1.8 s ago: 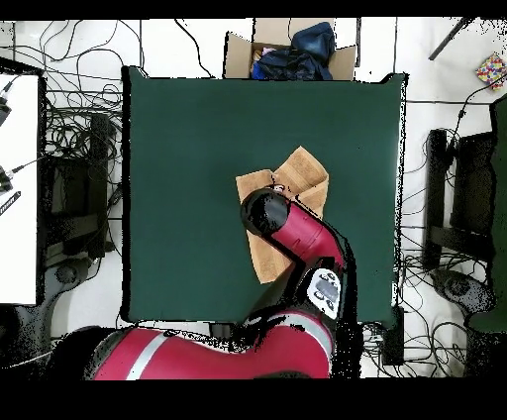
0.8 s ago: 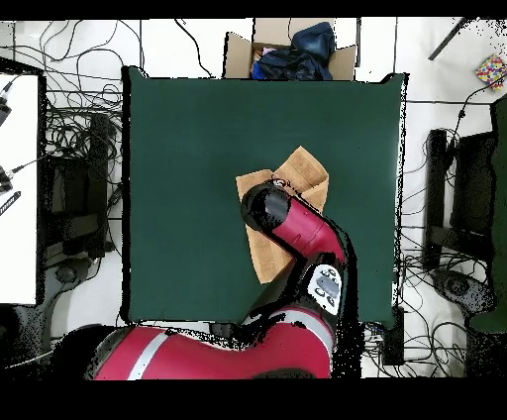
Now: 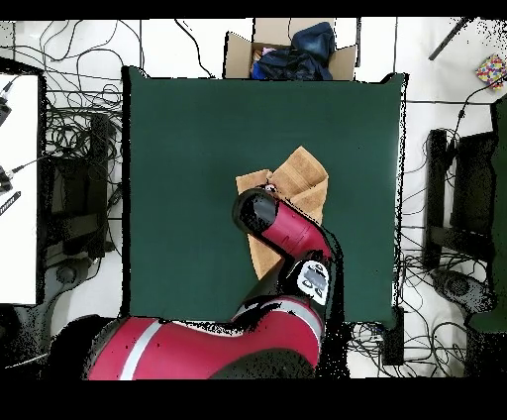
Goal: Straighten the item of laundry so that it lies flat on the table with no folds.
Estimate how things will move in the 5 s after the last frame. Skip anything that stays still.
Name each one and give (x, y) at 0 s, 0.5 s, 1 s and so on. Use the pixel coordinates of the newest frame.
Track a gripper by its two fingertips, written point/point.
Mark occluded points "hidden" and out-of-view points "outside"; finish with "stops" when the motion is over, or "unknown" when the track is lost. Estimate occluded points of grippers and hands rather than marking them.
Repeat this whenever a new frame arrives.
gripper: (274, 194)/(277, 208) (271, 194)/(274, 207) (265, 202)/(269, 215) (263, 223)/(267, 236) (268, 230)/(272, 244) (270, 230)/(274, 244) (270, 230)/(273, 243) (264, 228)/(268, 241) (246, 217)/(252, 230) (247, 217)/(253, 230) (259, 224)/(263, 236)

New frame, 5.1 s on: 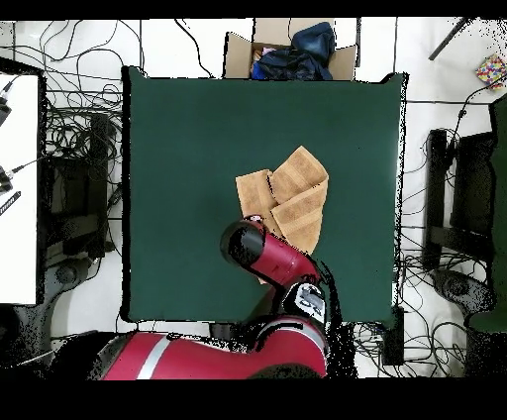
tan towel: (283, 211) (283, 211) (282, 211) (282, 210) (281, 209) (267, 200) (262, 197) stops
gripper: (261, 225)/(265, 238) (261, 229)/(265, 241) (262, 229)/(262, 231) (262, 229)/(262, 229) (261, 229)/(261, 229) (242, 225)/(242, 225) (231, 204)/(231, 204) (233, 191)/(233, 191) (236, 192)/(236, 192) (251, 192)/(252, 201) (277, 201)/(278, 215)

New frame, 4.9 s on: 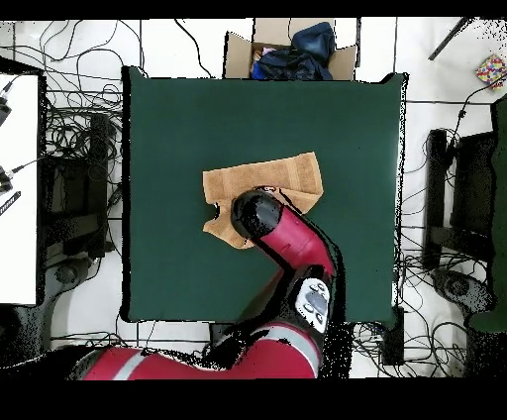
gripper: (269, 196)/(271, 211) (284, 210)/(285, 224) (284, 215)/(286, 229) (286, 220)/(288, 233) (288, 219)/(290, 232) (293, 212)/(295, 225) (300, 206)/(302, 219) (304, 199)/(306, 212) (303, 195)/(306, 209) (305, 185)/(307, 200) (305, 175)/(307, 189)

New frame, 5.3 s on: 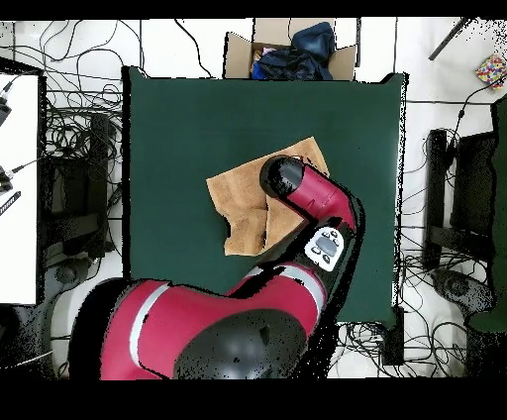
gripper: (303, 169)/(305, 183) (297, 162)/(300, 176) (286, 155)/(289, 169) (275, 149)/(278, 163) (275, 141)/(279, 155) (276, 138)/(279, 153) (267, 138)/(271, 153) (261, 142)/(265, 157) (263, 168)/(266, 183) (265, 186)/(267, 201) (265, 188)/(267, 202)

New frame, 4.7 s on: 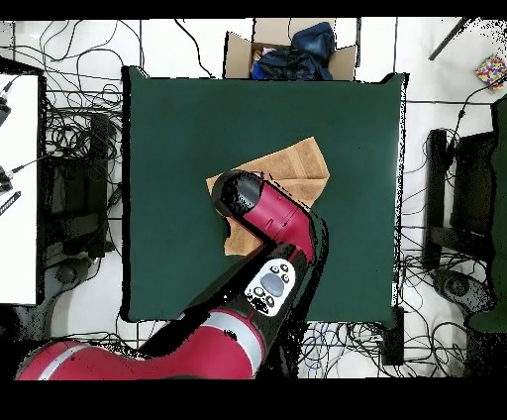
tan towel: (267, 193) (267, 193) (267, 195) (269, 197) (270, 198) (270, 198) (270, 198) (270, 198) (268, 199) (261, 208) (262, 234)
gripper: (265, 187)/(267, 201) (265, 189)/(268, 203) (267, 195)/(270, 208) (275, 196)/(277, 209) (280, 195)/(282, 208) (280, 195)/(282, 208) (282, 197)/(282, 197) (282, 197)/(282, 197) (278, 211)/(278, 211) (276, 252)/(276, 252) (290, 290)/(290, 290)

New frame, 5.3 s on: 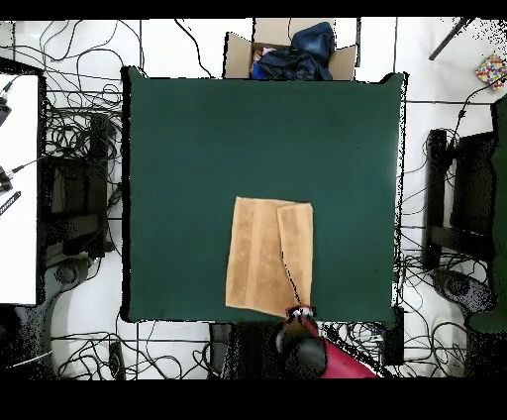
tan towel: (270, 256) (286, 288) (286, 290) (287, 291) (293, 304) (309, 332) (321, 328) (319, 295) (306, 237) (281, 211) (260, 198)
gripper: (304, 319)/(304, 319) (317, 354)/(317, 354) (308, 355)/(308, 355) (312, 354)/(312, 354) (325, 362)/(325, 362) (326, 385)/(326, 385) (342, 363)/(342, 363) (345, 318)/(345, 318) (321, 249)/(321, 249) (278, 200)/(278, 200) (249, 177)/(249, 177)

